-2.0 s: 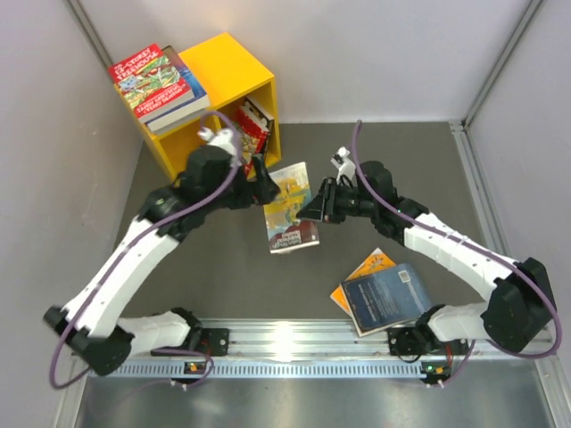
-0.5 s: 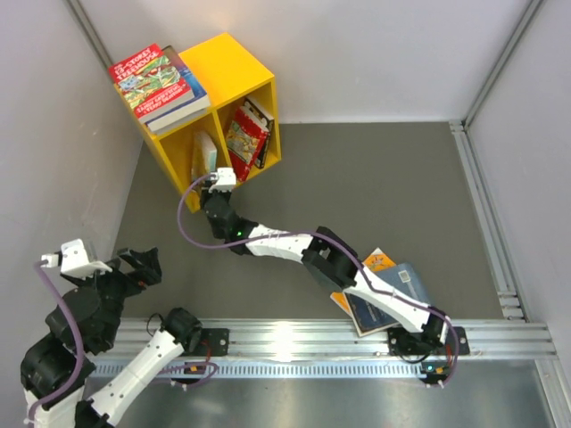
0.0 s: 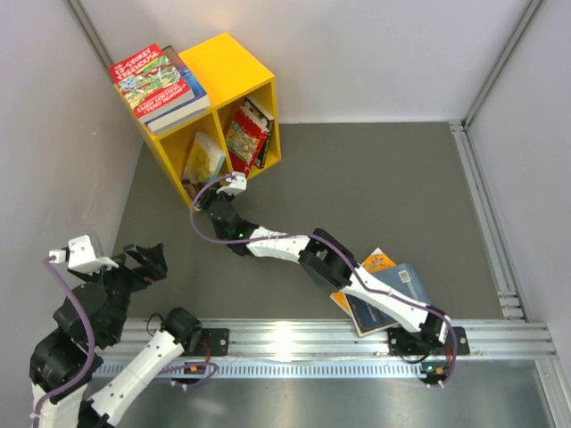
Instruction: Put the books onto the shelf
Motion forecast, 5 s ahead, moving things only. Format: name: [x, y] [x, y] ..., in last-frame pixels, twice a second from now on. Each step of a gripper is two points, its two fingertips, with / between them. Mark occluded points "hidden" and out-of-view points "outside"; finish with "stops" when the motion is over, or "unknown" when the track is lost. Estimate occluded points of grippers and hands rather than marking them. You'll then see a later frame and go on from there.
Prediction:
dark blue book: [386, 299] [386, 299] [386, 299] [386, 299] [386, 299] [384, 299] [358, 299] [333, 296] [319, 292] stops
robot's left gripper: [124, 253]/[159, 242] [124, 251]/[160, 241] [120, 248]/[156, 237] [140, 230]/[177, 223] [275, 223]/[300, 226] [279, 230]/[300, 233] [267, 234]/[291, 237] [257, 234]/[283, 237] [274, 251]/[299, 253] [285, 272]/[308, 273] [297, 282]/[317, 279]
robot's right gripper: [202, 182]/[207, 183] [200, 174]/[217, 179] [218, 177]/[243, 180] [286, 162]/[309, 169] [357, 228]/[388, 243] [357, 282]/[388, 295] [338, 286]/[370, 294] [269, 260]/[298, 263] [323, 254]/[352, 262] [336, 270]/[365, 281] [337, 266]/[347, 271]

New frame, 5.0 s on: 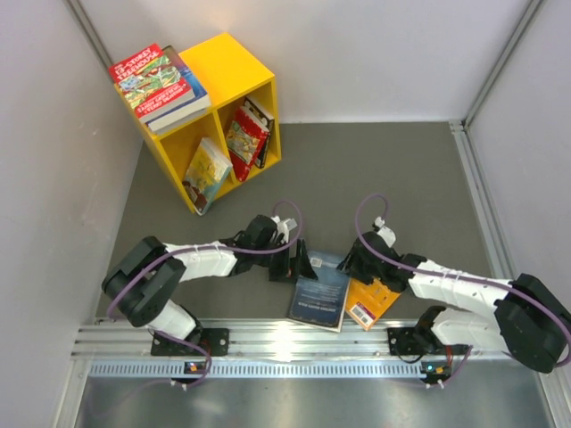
dark blue book: [319, 291] [316, 277] [313, 263] [290, 236] [249, 196] [210, 160] [201, 155] [200, 164] [204, 158] [203, 154] [215, 162]
robot's left gripper: [298, 282]/[318, 279] [287, 264]/[308, 265] [280, 258]/[295, 259] [297, 251]/[300, 251] [237, 213]/[242, 214] [198, 185]/[204, 186] [187, 176]/[193, 176] [180, 184]/[185, 184] [189, 169]/[194, 169] [197, 151]/[203, 151] [195, 152]/[200, 153]
robot's right gripper: [338, 268]/[346, 272] [329, 256]/[331, 257] [330, 226]/[331, 227] [328, 218]/[329, 221] [336, 197]/[351, 211] [336, 206]/[352, 221] [334, 210]/[352, 226] [334, 210]/[353, 225] [335, 210]/[354, 226] [336, 213]/[356, 229] [337, 217]/[355, 233]

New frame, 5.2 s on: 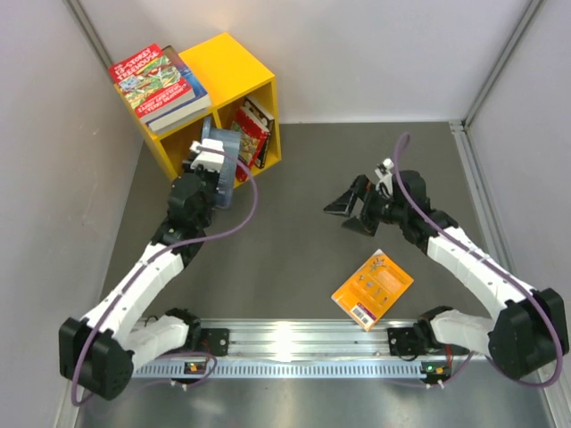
dark blue book: [219, 165] [233, 181] [240, 202] [240, 210] [237, 213] [237, 208] [239, 196] [242, 183] [223, 180] [206, 163] [202, 157]
robot's left gripper: [200, 159]/[205, 160] [209, 168]/[214, 168] [221, 193]/[225, 193] [218, 205]/[222, 204] [214, 206]/[217, 205] [220, 203]/[224, 202] [222, 182]/[226, 182] [221, 174]/[225, 174] [211, 179]/[216, 180] [198, 170]/[203, 172] [199, 158]/[205, 159]
robot's right gripper: [325, 209]/[341, 224] [293, 198]/[304, 211] [274, 187]/[280, 201] [257, 193]/[258, 199] [247, 198]/[247, 198] [244, 208]/[243, 223] [247, 224]/[253, 236] [250, 210]/[249, 224] [301, 204]/[304, 217] [302, 221]/[311, 234] [298, 222]/[310, 236]

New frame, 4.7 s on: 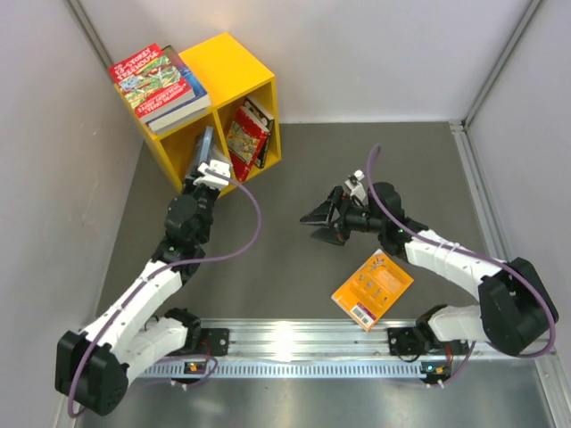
robot's left gripper: [196, 168]/[202, 169] [203, 152]/[208, 153] [196, 156]/[200, 156] [198, 172]/[202, 172] [180, 180]/[206, 184] [160, 172]/[192, 164] [171, 177]/[205, 170] [251, 179]/[285, 183] [337, 252]/[361, 263] [350, 277]/[372, 284] [356, 267]/[358, 267]
robot's right gripper: [301, 221]/[311, 234] [297, 223]/[308, 237] [295, 233]/[308, 247] [295, 236]/[308, 251] [292, 238]/[305, 252] [294, 241]/[306, 255] [303, 245]/[313, 258] [350, 212]/[371, 228] [389, 275]/[412, 297] [376, 288]/[395, 309] [362, 310]/[362, 311]

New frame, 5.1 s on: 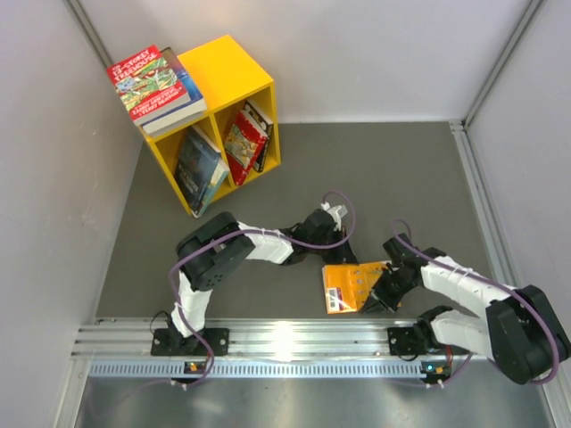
orange book: [360, 287] [366, 302] [368, 309] [375, 302] [372, 294] [323, 257] [336, 248] [327, 242] [319, 235] [310, 227] [307, 204]
robot's left gripper: [358, 265]/[358, 265] [355, 281]/[355, 281] [333, 276]/[356, 286] [347, 301]/[354, 308] [344, 300]/[344, 300] [305, 266]/[305, 266] [320, 256]/[320, 256] [311, 260]/[311, 260] [302, 252]/[306, 252] [263, 247]/[285, 239] [261, 219]/[272, 209]
robot's right gripper: [360, 309]/[360, 310] [346, 213]/[366, 232] [374, 231]/[398, 252] [386, 227]/[411, 249] [386, 231]/[410, 254] [366, 239]/[382, 263] [340, 241]/[354, 262] [341, 240]/[341, 241] [323, 220]/[324, 221] [323, 218]/[323, 219] [323, 196]/[323, 197]

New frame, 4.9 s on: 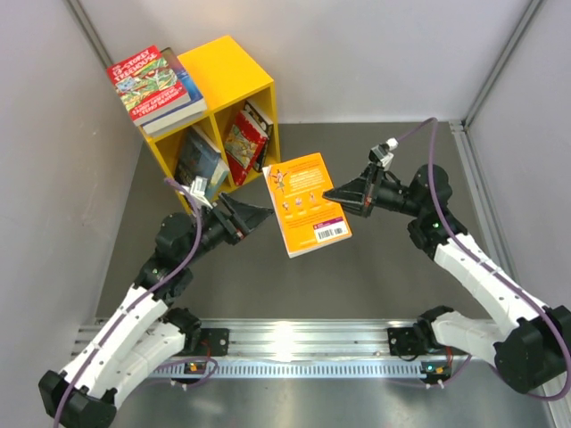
orange book: [307, 204] [305, 200] [301, 196] [289, 197] [292, 192] [293, 196] [281, 182] [261, 150] [255, 142] [247, 131] [244, 136]
robot's left gripper: [262, 220]/[273, 210] [255, 205]/[264, 196] [274, 207]/[286, 197] [284, 190]/[285, 188] [289, 175]/[290, 175] [294, 194]/[296, 194] [213, 181]/[246, 176] [158, 217]/[195, 207] [147, 231]/[183, 217] [151, 228]/[186, 215] [152, 227]/[187, 214]
robot's right gripper: [323, 196]/[323, 197] [321, 190]/[321, 191] [317, 184]/[317, 185] [305, 189]/[304, 190] [306, 180]/[305, 182] [301, 203]/[301, 205] [295, 197]/[297, 198] [266, 155]/[268, 156] [257, 150]/[260, 150] [249, 128]/[252, 128] [240, 149]/[243, 150]

